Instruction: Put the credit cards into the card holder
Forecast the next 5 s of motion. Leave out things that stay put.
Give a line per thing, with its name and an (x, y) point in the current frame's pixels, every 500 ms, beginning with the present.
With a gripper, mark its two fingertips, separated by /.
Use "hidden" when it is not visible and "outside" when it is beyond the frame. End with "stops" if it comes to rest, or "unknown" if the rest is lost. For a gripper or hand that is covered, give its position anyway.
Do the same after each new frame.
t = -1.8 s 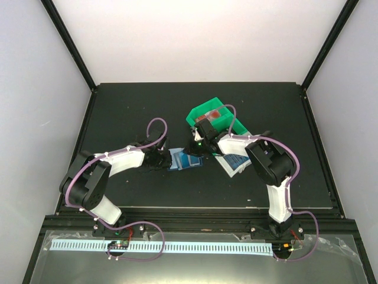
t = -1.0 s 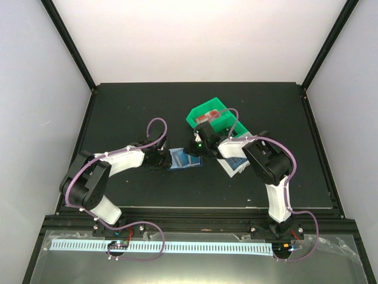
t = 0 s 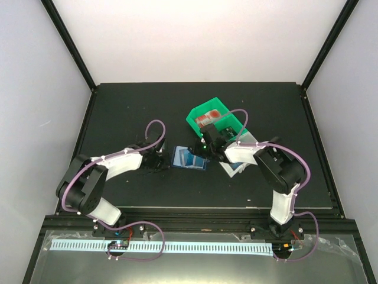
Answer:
left gripper: (169, 164)/(168, 167) (175, 159)/(174, 162) (177, 159)/(175, 162) stops
right gripper: (188, 149)/(191, 152) (188, 154)/(190, 157) (190, 159)/(193, 161) (187, 159)/(189, 161) (187, 157)/(189, 159) (187, 154)/(188, 158) (188, 155)/(189, 159) stops

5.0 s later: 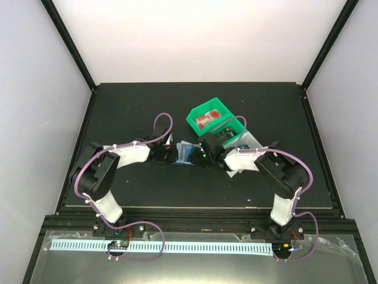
blue card holder: (191, 154) (191, 154) (191, 154) (191, 154) (191, 153) (190, 152) (190, 151) (190, 150) (192, 149) (194, 147) (194, 146)
blue credit card: (193, 153) (191, 153) (189, 153) (189, 153) (189, 152) (188, 151) (189, 150) (190, 149) (192, 148) (195, 146) (196, 144)
right gripper: (190, 156)/(191, 159) (188, 156)/(189, 159) (189, 156)/(191, 159) (191, 156)/(192, 159) (192, 155)/(193, 158) (190, 155)/(191, 158) (188, 154)/(189, 157) (190, 154)/(191, 156) (192, 153)/(193, 156) (194, 152)/(196, 154) (195, 150)/(196, 152)

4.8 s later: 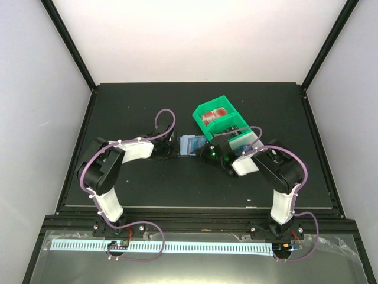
left gripper: (180, 153)/(178, 156) (180, 153)/(178, 156) (180, 153)/(178, 156) (180, 153)/(178, 156) (180, 153)/(178, 156) (181, 152)/(180, 155) (183, 150)/(182, 153) (185, 149)/(184, 151) (183, 144)/(181, 147) stops
right gripper: (196, 151)/(197, 153) (193, 147)/(194, 150) (192, 148)/(193, 150) (192, 146)/(193, 149) (192, 144)/(193, 147) (191, 143)/(193, 146) (189, 143)/(190, 146) (187, 143)/(189, 146) (188, 140)/(190, 143) (185, 140)/(188, 144) (182, 141)/(185, 145)

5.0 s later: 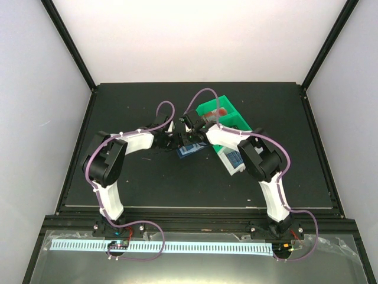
blue card holder: (192, 144) (191, 144) (188, 146) (184, 157) (183, 161) (183, 161) (183, 160) (175, 162) (172, 164) (173, 163) (176, 161)
blue credit card: (190, 144) (187, 145) (183, 148) (178, 158) (176, 161) (176, 161) (177, 160) (171, 162) (169, 164) hidden hidden
left gripper: (182, 144)/(181, 147) (179, 147)/(178, 150) (173, 152)/(173, 156) (170, 158)/(168, 162) (167, 160)/(166, 163) (168, 160)/(167, 163) (169, 160)/(168, 163) (171, 159)/(170, 162) (163, 164)/(162, 167) (154, 165)/(153, 168) (155, 160)/(153, 164)
right gripper: (182, 141)/(185, 145) (185, 140)/(188, 144) (184, 145)/(186, 148) (177, 155)/(179, 158) (182, 150)/(185, 153) (185, 152)/(188, 154) (188, 153)/(191, 156) (180, 155)/(183, 157) (168, 154)/(171, 157) (157, 156)/(160, 159) (164, 151)/(166, 155)

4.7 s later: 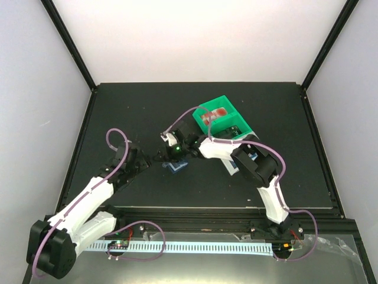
blue card holder: (175, 162) (176, 160) (177, 158) (176, 159) (177, 160) (177, 159) (178, 157) (179, 155) (180, 153) (194, 143) hidden
left gripper: (151, 162)/(149, 165) (158, 159)/(157, 163) (161, 158)/(160, 162) (162, 159)/(161, 163) (165, 158)/(164, 162) (169, 156)/(167, 159) (169, 156)/(167, 160) (170, 155)/(168, 159) (172, 153)/(171, 157) (169, 151)/(168, 155) (166, 154)/(165, 158)
right gripper: (154, 157)/(156, 160) (172, 145)/(175, 150) (184, 143)/(187, 149) (177, 152)/(180, 157) (173, 159)/(176, 163) (176, 159)/(179, 163) (179, 155)/(182, 160) (182, 149)/(185, 155) (181, 151)/(184, 157) (196, 148)/(201, 154) (201, 157)/(205, 162)

